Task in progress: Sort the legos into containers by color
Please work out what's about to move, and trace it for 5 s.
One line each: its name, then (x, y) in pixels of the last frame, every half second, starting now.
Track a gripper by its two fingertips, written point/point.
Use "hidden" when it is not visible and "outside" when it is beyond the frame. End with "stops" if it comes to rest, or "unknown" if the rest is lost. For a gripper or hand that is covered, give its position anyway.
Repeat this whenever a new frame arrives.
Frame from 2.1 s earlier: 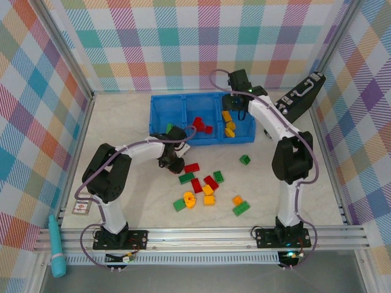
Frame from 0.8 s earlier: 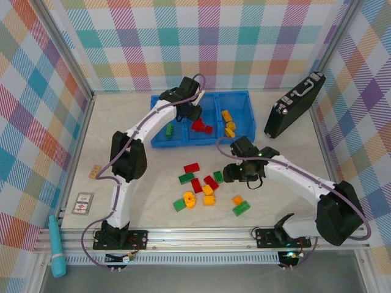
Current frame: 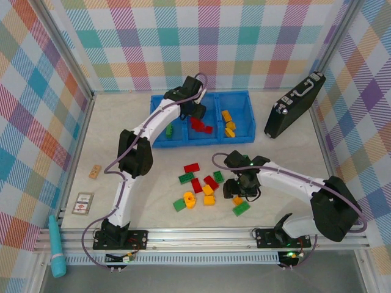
square yellow lego brick: (238, 200) (238, 200) (237, 196) (234, 190) hidden hidden (241, 118) stops
robot's left gripper: (192, 110)/(201, 113) (191, 108)/(201, 112) (181, 100)/(192, 104) (155, 136)/(167, 140) (154, 161)/(166, 164) (164, 175)/(177, 177) (174, 187)/(187, 190) (169, 202)/(181, 207) (172, 203)/(184, 209) (177, 207)/(183, 210) (178, 195)/(183, 198)
robot's right gripper: (228, 196)/(243, 195) (234, 201)/(246, 200) (235, 201)/(242, 201) (233, 167)/(240, 167) (232, 120)/(238, 119) (232, 116)/(239, 115) (228, 115)/(239, 114) (225, 111)/(240, 109) (231, 126)/(248, 124) (232, 145)/(250, 145) (219, 170)/(236, 170)

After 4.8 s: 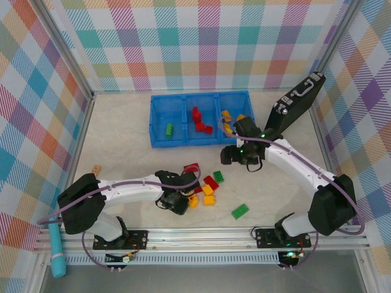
robot's left gripper: (176, 207)/(181, 209) (170, 143)/(175, 144) (164, 115)/(169, 116) (165, 121)/(170, 122) (163, 119)/(173, 121) (158, 103)/(169, 105) (147, 110)/(160, 112) (137, 123)/(153, 129) (139, 125)/(155, 130) stops
robot's right gripper: (225, 160)/(242, 160) (210, 174)/(226, 174) (205, 183)/(221, 182) (205, 193)/(222, 192) (204, 202)/(221, 200) (205, 204)/(219, 202) (211, 203)/(220, 202) (235, 168)/(244, 168) (236, 128)/(245, 128) (233, 125)/(243, 124) (230, 127)/(241, 126)

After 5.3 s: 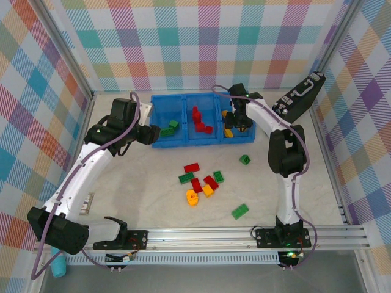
square yellow lego brick: (208, 190) (208, 190) hidden hidden (208, 190) hidden hidden hidden hidden (234, 120) (233, 120)
robot's right gripper: (230, 127)/(242, 126) (231, 131)/(244, 129) (216, 183)/(230, 179) (203, 197)/(218, 191) (200, 196)/(213, 190) (205, 197)/(213, 193) (218, 179)/(224, 176) (242, 125)/(249, 123) (237, 111)/(244, 109) (232, 117)/(241, 115) (228, 121)/(240, 117)

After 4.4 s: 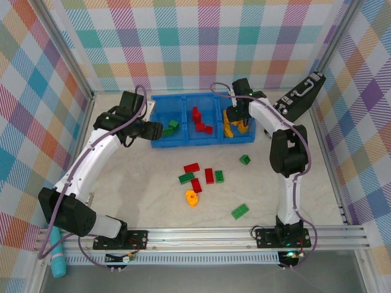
rounded yellow lego piece: (192, 198) (192, 198) (192, 198) (192, 198) (192, 198) hidden hidden hidden hidden (229, 114) (227, 118)
robot's left gripper: (141, 126)/(158, 130) (142, 126)/(158, 130) (141, 125)/(157, 130) (139, 125)/(156, 130) (138, 125)/(156, 130) (139, 126)/(156, 130) (143, 136)/(158, 140) (147, 148)/(162, 153) (155, 156)/(169, 162) (165, 169)/(180, 172) (171, 175)/(188, 173)
robot's right gripper: (232, 117)/(241, 115) (232, 118)/(243, 115) (202, 162)/(220, 156) (188, 197)/(207, 190) (187, 203)/(201, 197) (189, 203)/(198, 199) (204, 195)/(213, 192) (238, 140)/(248, 139) (237, 114)/(245, 113) (227, 113)/(236, 111) (224, 112)/(236, 109)

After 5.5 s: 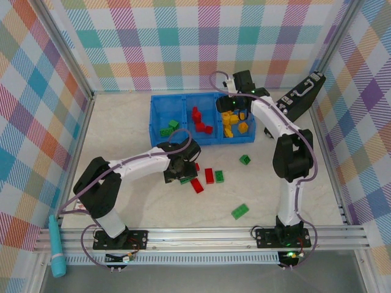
long green lego brick: (186, 178) (186, 178) (187, 178) (185, 179) (178, 161) (169, 126) (170, 126) (170, 133) (173, 131) stops
robot's left gripper: (174, 178)/(191, 174) (178, 177)/(194, 173) (178, 179)/(194, 175) (181, 179)/(194, 175) (172, 158)/(185, 154) (158, 119)/(172, 116) (158, 122)/(172, 119) (158, 121)/(173, 117) (154, 106)/(170, 102) (140, 102)/(160, 99) (122, 115)/(145, 115)
robot's right gripper: (221, 106)/(233, 103) (219, 107)/(232, 104) (219, 107)/(231, 104) (219, 106)/(232, 104) (224, 112)/(237, 110) (219, 149)/(231, 147) (213, 172)/(226, 170) (214, 177)/(227, 175) (216, 179)/(226, 177) (221, 179)/(227, 177) (200, 123)/(206, 119)

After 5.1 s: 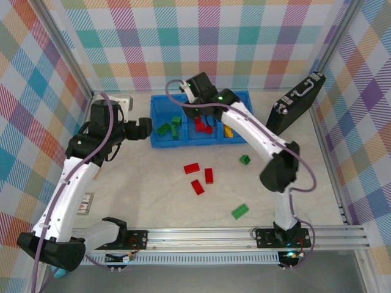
red lego brick: (192, 168) (192, 168) (192, 168) (192, 168) (192, 168) (192, 168) hidden hidden hidden hidden (203, 128)
robot's left gripper: (123, 121)/(147, 122) (129, 131)/(151, 133) (134, 140)/(154, 139) (157, 160)/(178, 163) (177, 157)/(191, 168) (185, 159)/(196, 172) (188, 163)/(196, 174) (192, 168)/(195, 172) (192, 150)/(196, 154) (200, 119)/(205, 122) (199, 117)/(204, 121)
robot's right gripper: (188, 110)/(194, 106) (175, 114)/(180, 110) (171, 121)/(177, 115) (168, 120)/(175, 112) (178, 89)/(191, 76) (203, 100)/(221, 88) (213, 109)/(231, 98) (214, 111)/(232, 100) (224, 135)/(242, 127) (224, 161)/(241, 157) (219, 173)/(236, 170)

